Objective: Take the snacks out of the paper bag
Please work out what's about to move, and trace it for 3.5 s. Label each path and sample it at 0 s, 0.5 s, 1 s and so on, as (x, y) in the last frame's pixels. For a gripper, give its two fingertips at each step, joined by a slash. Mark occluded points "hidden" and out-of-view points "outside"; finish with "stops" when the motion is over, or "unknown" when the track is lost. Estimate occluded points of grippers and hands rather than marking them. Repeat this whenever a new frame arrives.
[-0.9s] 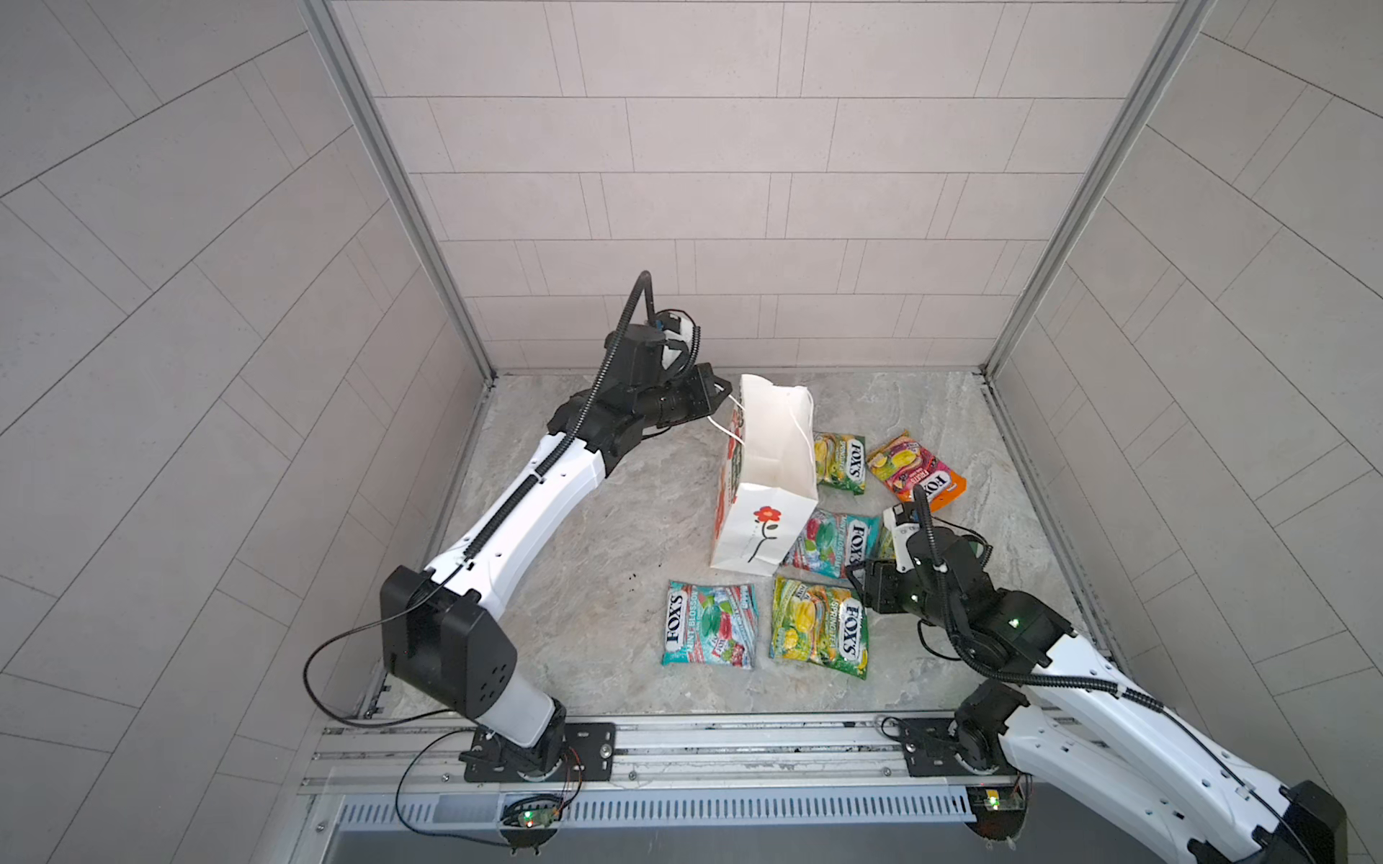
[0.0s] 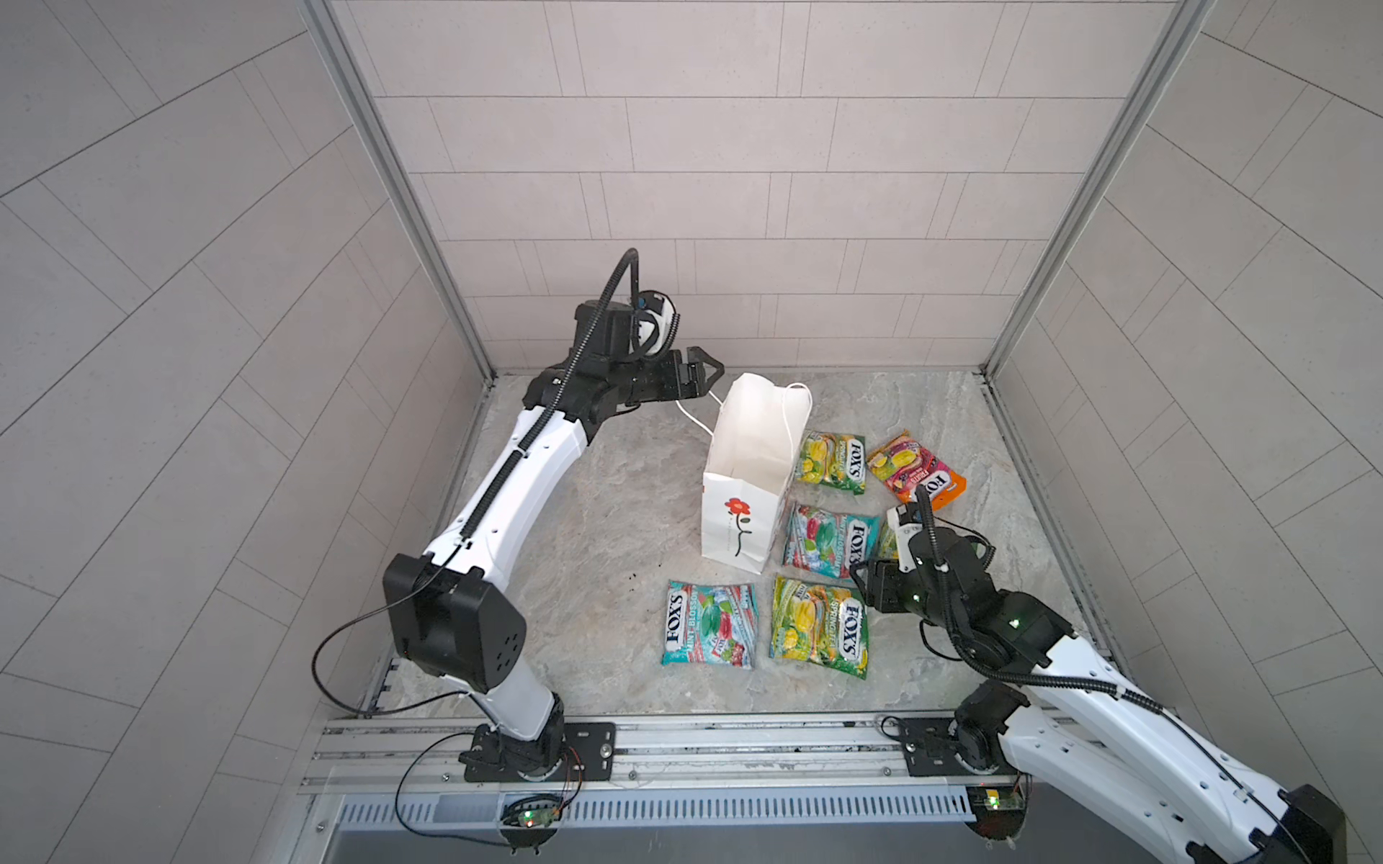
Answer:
left gripper: (720, 365)/(715, 384) (644, 365)/(640, 397) (578, 423)/(614, 437) (540, 472)/(600, 474) (539, 494)/(599, 496) (533, 498)/(590, 500) stops
right gripper: (860, 598)/(849, 568) (895, 577)/(901, 544) (916, 540)/(952, 528) (925, 513)/(979, 515) (918, 503)/(972, 507) (918, 502)/(972, 507) (914, 503)/(968, 510) (905, 495)/(959, 501)

